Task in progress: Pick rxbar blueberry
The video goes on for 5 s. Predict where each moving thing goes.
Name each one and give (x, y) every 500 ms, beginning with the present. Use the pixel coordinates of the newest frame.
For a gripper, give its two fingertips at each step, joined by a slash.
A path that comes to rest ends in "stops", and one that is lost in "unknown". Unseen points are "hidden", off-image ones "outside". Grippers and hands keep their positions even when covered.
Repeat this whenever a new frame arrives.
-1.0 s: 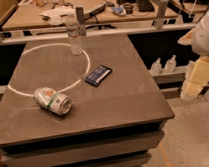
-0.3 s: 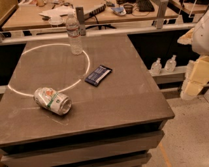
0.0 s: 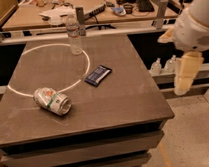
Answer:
robot gripper: (158, 41)/(179, 94) (135, 43)/(167, 88) (121, 46)/(157, 87) (100, 51)/(141, 86) (79, 57)/(125, 85) (67, 60)/(114, 84) (70, 61)/(114, 83) (73, 63)/(115, 81) (75, 64)/(115, 82) (84, 69)/(112, 81) (94, 74)/(108, 81)

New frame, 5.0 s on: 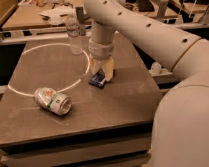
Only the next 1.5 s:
dark blue snack bar: (102, 77) (98, 75) (94, 69) (91, 64)
robot gripper: (94, 74)/(108, 81) (89, 72)/(102, 78) (86, 66)/(99, 74) (83, 60)/(96, 69)

